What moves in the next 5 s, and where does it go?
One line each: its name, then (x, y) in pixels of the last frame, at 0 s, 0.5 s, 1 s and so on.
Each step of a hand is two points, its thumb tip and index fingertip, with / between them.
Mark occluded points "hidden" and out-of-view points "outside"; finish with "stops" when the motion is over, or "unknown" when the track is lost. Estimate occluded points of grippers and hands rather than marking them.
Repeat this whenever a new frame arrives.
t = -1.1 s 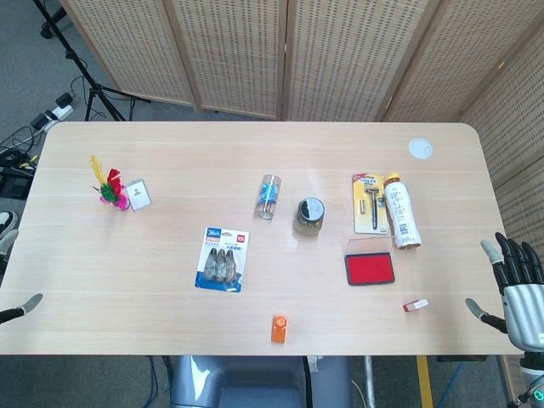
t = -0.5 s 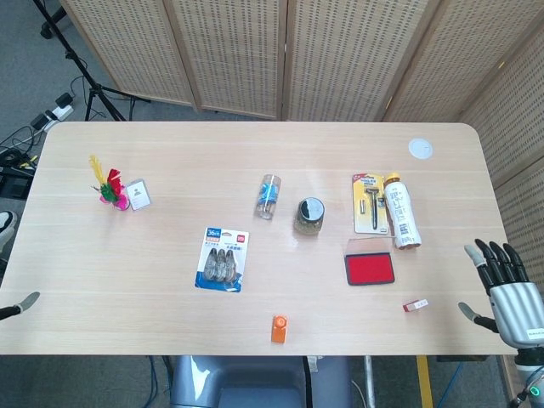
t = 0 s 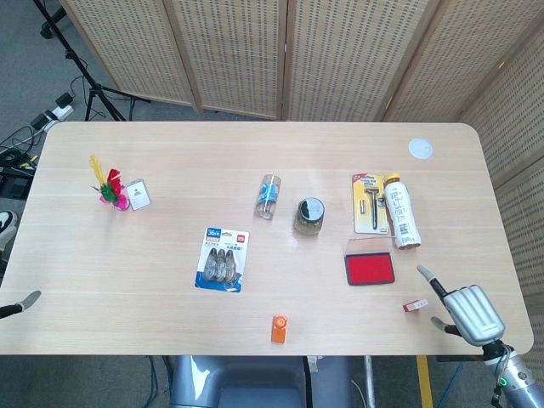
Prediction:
small red and white stamp: (416, 305) (416, 305) (416, 305) (416, 305) (415, 303) (414, 300) (412, 297) (384, 288) (368, 272) hidden hidden
right robot hand: (432, 318)/(418, 267) (424, 322)/(409, 288) (419, 314)/(406, 292) (416, 311)/(407, 295) (415, 308)/(409, 297) (415, 304)/(410, 296) (413, 301)/(409, 293) (386, 293)/(380, 284) (369, 277)/(360, 268) (362, 272)/(353, 263) (363, 273)/(356, 263)

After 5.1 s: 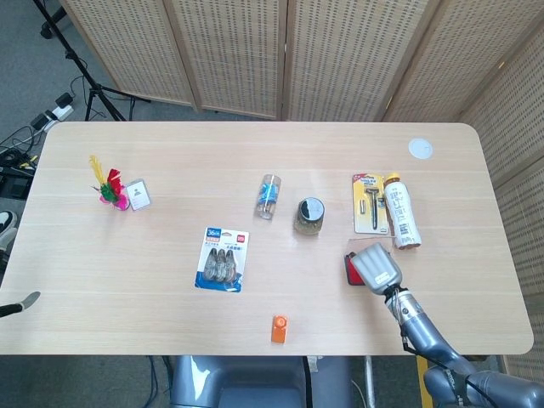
small red and white stamp: hidden hidden hidden hidden (401, 265) (415, 269) (412, 273) (414, 272) (415, 270) stops
right robot hand: (364, 273)/(357, 263) (366, 272)/(360, 262) (367, 273)/(361, 264) (377, 272)/(370, 262) (401, 270)/(394, 260) (416, 274)/(410, 264) (414, 278)/(408, 268) (412, 275)/(408, 266) (412, 273)/(409, 262) (416, 272)/(409, 253) (416, 270)/(408, 247)

